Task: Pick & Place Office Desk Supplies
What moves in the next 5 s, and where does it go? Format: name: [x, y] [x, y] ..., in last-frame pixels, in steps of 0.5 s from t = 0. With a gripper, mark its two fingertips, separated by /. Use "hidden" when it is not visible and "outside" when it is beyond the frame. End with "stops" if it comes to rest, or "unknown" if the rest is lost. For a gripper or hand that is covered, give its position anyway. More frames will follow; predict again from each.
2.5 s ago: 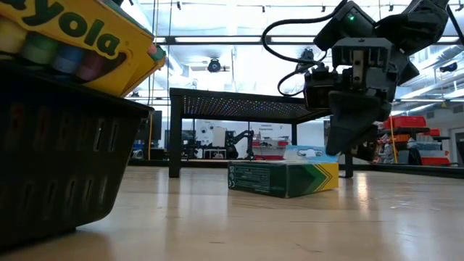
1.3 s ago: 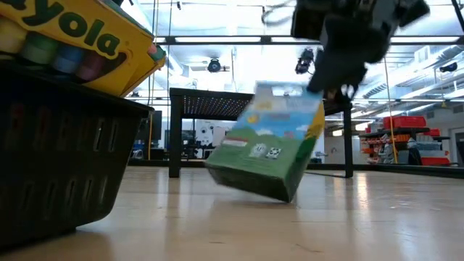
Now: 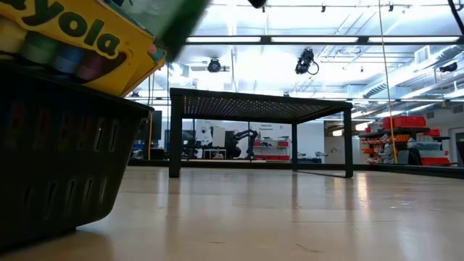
yellow Crayola chalk box: [71, 44] [71, 44] [71, 44] [71, 44] [71, 44] [73, 41] [87, 31] [116, 23] stops
black plastic basket: [57, 154] [57, 154] [57, 154] [57, 154] [57, 154] [58, 154] [67, 152] [81, 146] stops
robot's left gripper: [76, 52]/[59, 45] [65, 50]/[49, 41] [66, 52]/[51, 45] [71, 38]/[56, 27] [55, 9]/outside [48, 7]/outside [44, 8]/outside [58, 24]/[22, 3] [61, 30]/[27, 11] [58, 30]/[22, 11] [59, 32]/[22, 13]

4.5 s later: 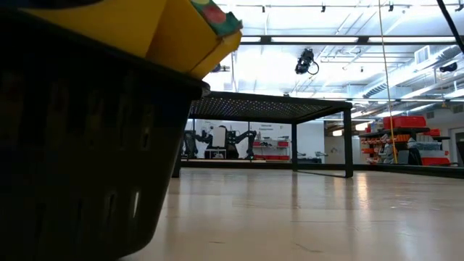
robot's left gripper: [58, 30]/[22, 11] [59, 32]/[22, 13] [59, 32]/[22, 13] [59, 33]/[23, 16] [59, 31]/[22, 14] [58, 29]/[19, 13] [56, 29]/[16, 14] [53, 29]/[11, 14] [53, 29]/[10, 13] [50, 29]/[6, 13] [46, 30]/outside
robot's right gripper: outside outside outside outside [207, 42]/[203, 45] [405, 89]/[382, 97] outside outside outside outside outside

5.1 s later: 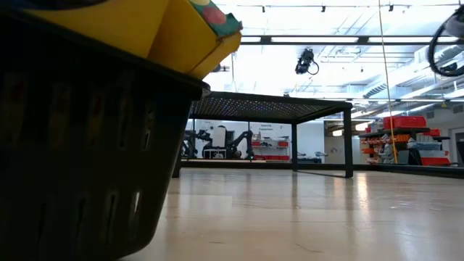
blue plastic basket: hidden [460, 154] [407, 80] [310, 71] [279, 81] [270, 86] [264, 86] [261, 88] [262, 94] stops
black perforated metal shelf: [261, 120] [261, 120] [261, 120] [260, 121] [257, 122] [252, 124] stops
robot's left gripper: [46, 30]/outside [49, 30]/[5, 12] [59, 30]/[22, 14] [72, 28]/[42, 14] [81, 25]/[57, 12] [83, 10]/outside [79, 10]/outside stops
robot's right gripper: outside outside [417, 92]/[417, 92] [292, 73]/[292, 73] [284, 88]/[284, 88] [281, 94]/[281, 94] [265, 79]/[265, 79] [265, 93]/[265, 93] [267, 100]/[266, 101] [264, 99]/[259, 98] [262, 96]/[255, 95]

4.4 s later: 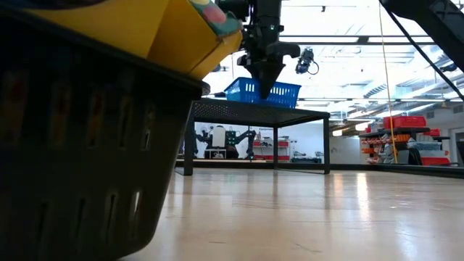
blue plastic basket: [262, 94] [262, 94] [262, 94] [262, 94] [262, 94] [262, 94] [262, 94] [262, 94] [260, 94] [248, 93] [232, 91]
robot's left gripper: [79, 11]/outside [78, 11]/outside [78, 11]/outside [80, 11]/outside [97, 4]/outside outside [180, 15]/[181, 6] [188, 44]/[188, 35] [195, 66]/[196, 58] [197, 66]/[198, 57] [197, 63]/[198, 54]
robot's right gripper: [264, 99]/[260, 98] [263, 97]/[256, 96] [251, 73]/[245, 71] [254, 56]/[254, 56] [248, 57]/[248, 57] [270, 47]/[270, 47] [299, 80]/[299, 80] [302, 98]/[302, 98] [290, 101]/[290, 101] [284, 95]/[284, 95] [250, 94]/[250, 94]

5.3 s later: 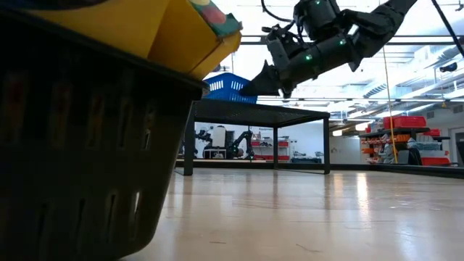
blue plastic basket: [225, 90] [225, 90] [222, 89] [219, 89] [216, 88] [210, 88] [204, 88] stops
robot's left gripper: [197, 61]/[198, 52] [195, 56]/[196, 47] [195, 52]/[196, 43] [196, 51]/[196, 42] [195, 48]/[195, 38] [194, 47]/[194, 37] [194, 46]/[194, 36] [193, 43]/[194, 34] [182, 23]/[178, 12] [153, 36]/[140, 19] [80, 51]/[53, 22]
robot's right gripper: [239, 92]/[239, 92] [266, 99]/[266, 99] [258, 104]/[258, 104] [248, 98]/[248, 98] [245, 96]/[245, 96] [244, 94]/[244, 94] [229, 96]/[229, 96] [230, 103]/[230, 103] [244, 89]/[244, 89] [278, 53]/[274, 60] [261, 24]/[254, 41]

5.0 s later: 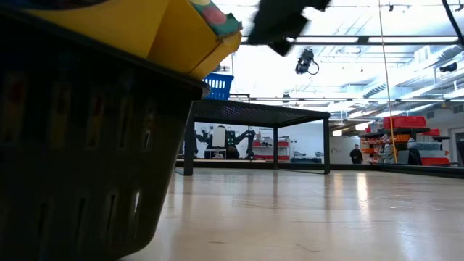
yellow Crayola chalk box: [119, 22] [119, 22] [119, 22] [119, 22] [118, 22] [117, 22] [134, 39] [175, 65] [221, 93] [268, 120] [278, 124]
black plastic basket: [81, 146] [81, 146] [81, 146] [81, 146] [81, 146] [81, 146] [84, 151] [122, 154] [169, 157] [217, 160] [227, 160]
robot's left gripper: [80, 51]/[53, 22] [52, 53]/[11, 22] [43, 45]/outside [44, 43]/outside [49, 44]/[3, 12] [51, 44]/[6, 13] [55, 45]/[13, 16] [54, 45]/[11, 15] [48, 43]/[2, 12] [49, 40]/[2, 8] [51, 36]/[2, 4]
robot's right gripper: [261, 24]/[254, 41] outside/[178, 25] [147, 19]/[166, 71] [125, 51]/[149, 100] [111, 62]/[137, 112] [117, 103]/[138, 137] [115, 101]/[117, 104] [178, 98]/[178, 98] [248, 141]/[248, 141] [251, 147]/[251, 147] [251, 143]/[254, 144]

